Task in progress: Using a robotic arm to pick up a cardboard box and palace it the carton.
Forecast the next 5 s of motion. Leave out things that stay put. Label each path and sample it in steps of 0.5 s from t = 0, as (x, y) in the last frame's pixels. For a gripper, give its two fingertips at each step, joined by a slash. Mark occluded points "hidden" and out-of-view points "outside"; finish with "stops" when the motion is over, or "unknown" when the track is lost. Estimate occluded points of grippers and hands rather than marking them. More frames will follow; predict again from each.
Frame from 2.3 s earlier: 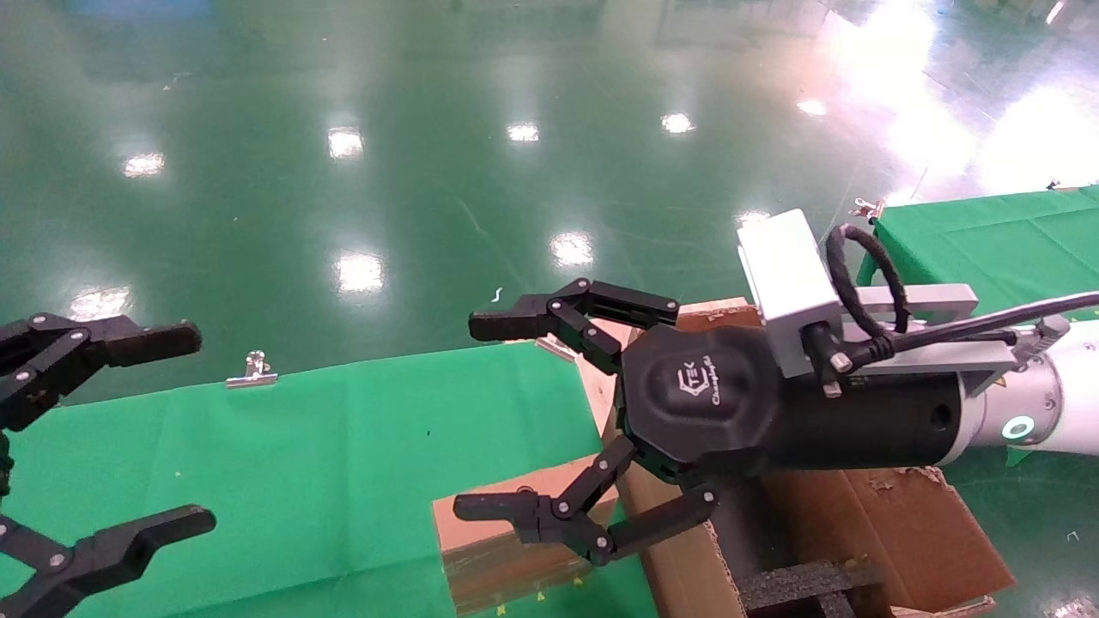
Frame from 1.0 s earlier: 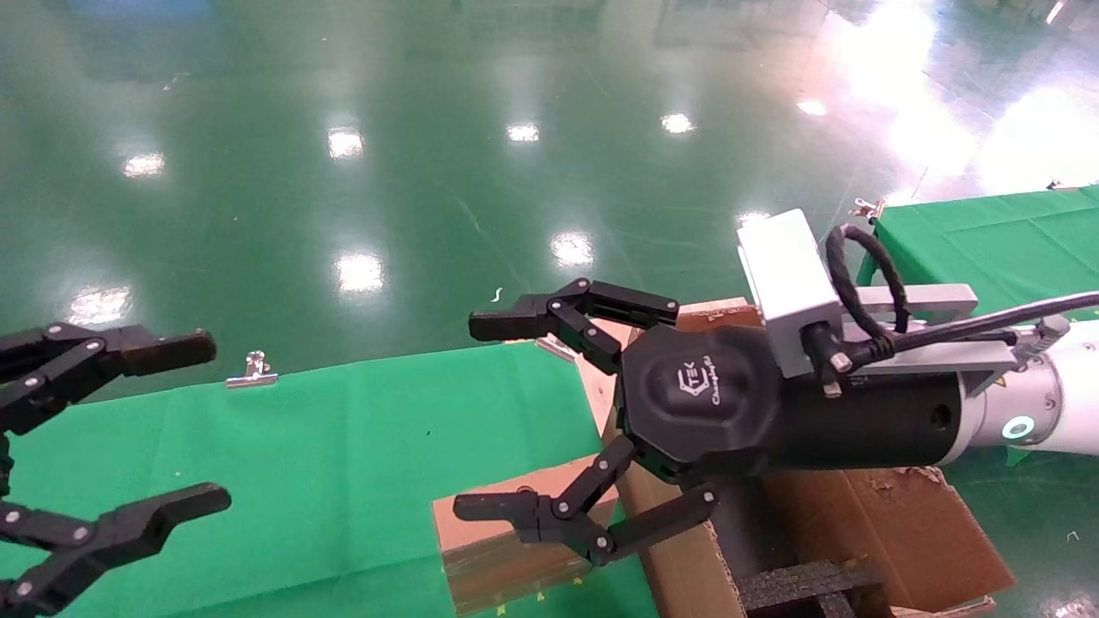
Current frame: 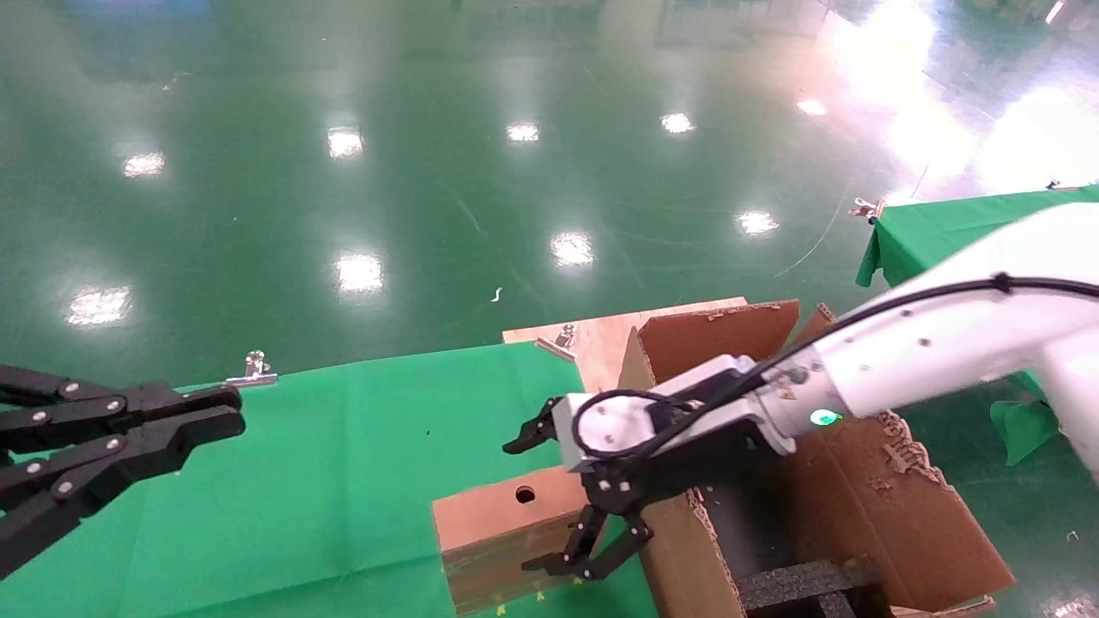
small brown cardboard box: (522, 532) (522, 532) (522, 532) (522, 532) (525, 541) (503, 465) (559, 291) (751, 285) (842, 378) (868, 406) (886, 414)
robot's left gripper: (154, 434)/(150, 406) (154, 423)/(152, 415) (153, 423)/(152, 415) (153, 435)/(149, 404) (145, 470)/(134, 378) (125, 506)/(110, 358) (117, 517)/(102, 353) stops
robot's right gripper: (524, 547)/(509, 454) (541, 545)/(512, 465) (552, 544)/(518, 470) (547, 541)/(517, 475) (536, 531)/(518, 490) (518, 442)/(511, 422) (564, 260)/(560, 240) (744, 247)/(744, 228) (868, 347)/(868, 330) (859, 369)/(860, 355) (885, 380)/(890, 369)

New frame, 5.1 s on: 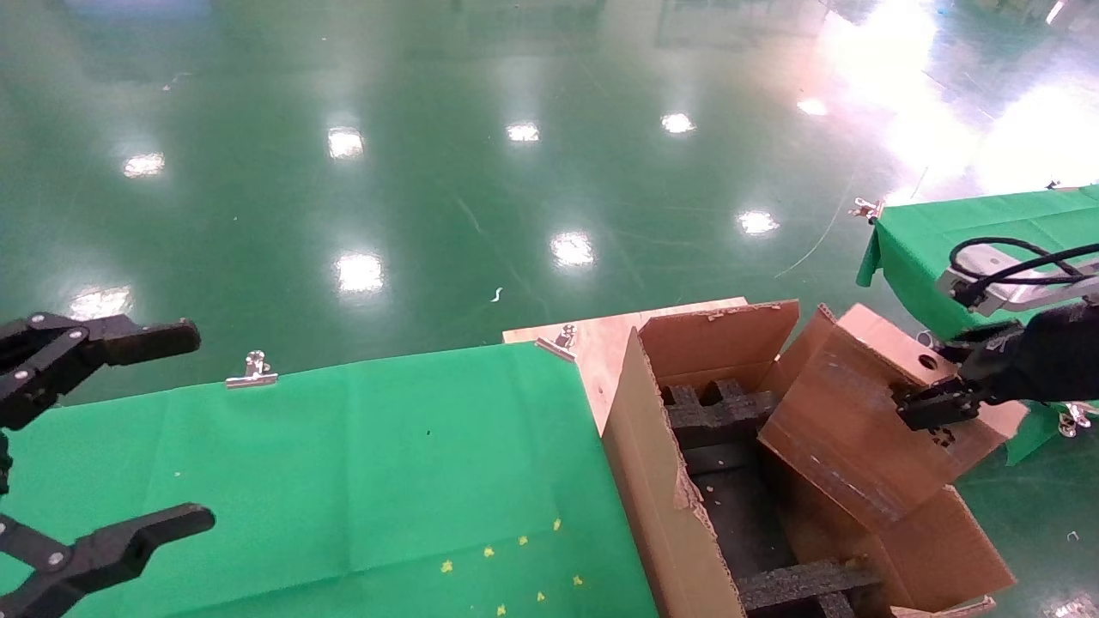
small brown cardboard box: (890, 415) (908, 431) (872, 443) (861, 453) (848, 466) (832, 480) (819, 492) (814, 496) (812, 495) (804, 500) (797, 506)
robot's right gripper: (893, 383)/(899, 374) (906, 396)/(917, 392) (875, 404)/(885, 402) (865, 418)/(876, 416) (851, 442)/(861, 440) (830, 466)/(839, 464) (809, 479)/(817, 477) (801, 488)/(810, 485) (801, 480)/(820, 474) (782, 418)/(822, 404) (728, 278)/(784, 251)

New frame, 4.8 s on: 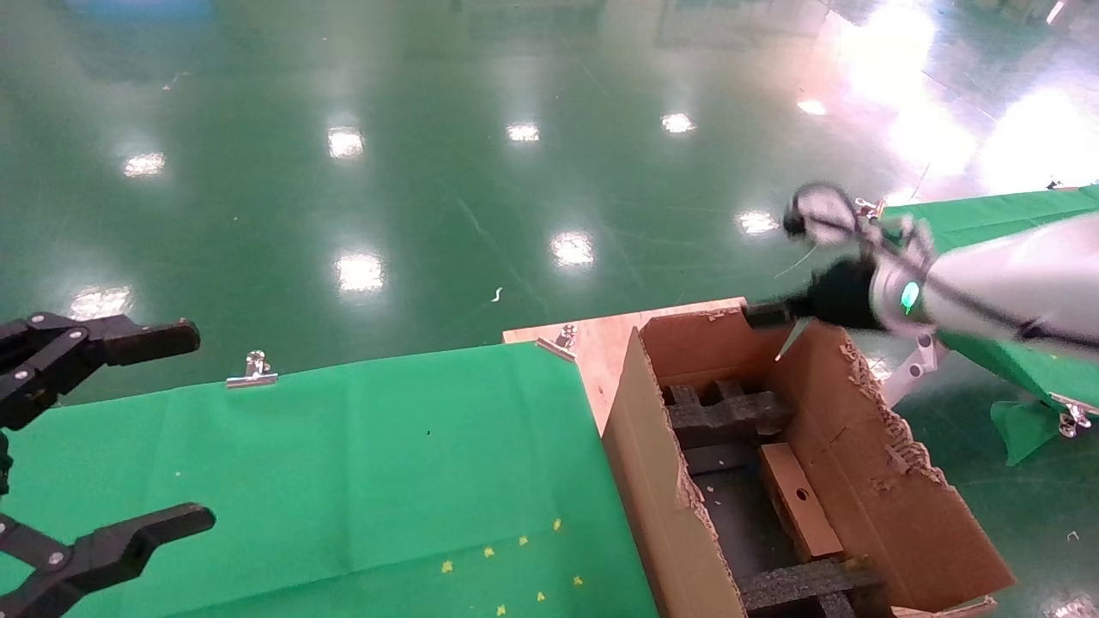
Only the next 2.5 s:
robot's right gripper: (750, 328)/(800, 307) (706, 242)/(764, 212) (691, 255)/(747, 224) (621, 321)/(667, 281) (547, 385)/(582, 328) (489, 437)/(510, 348)

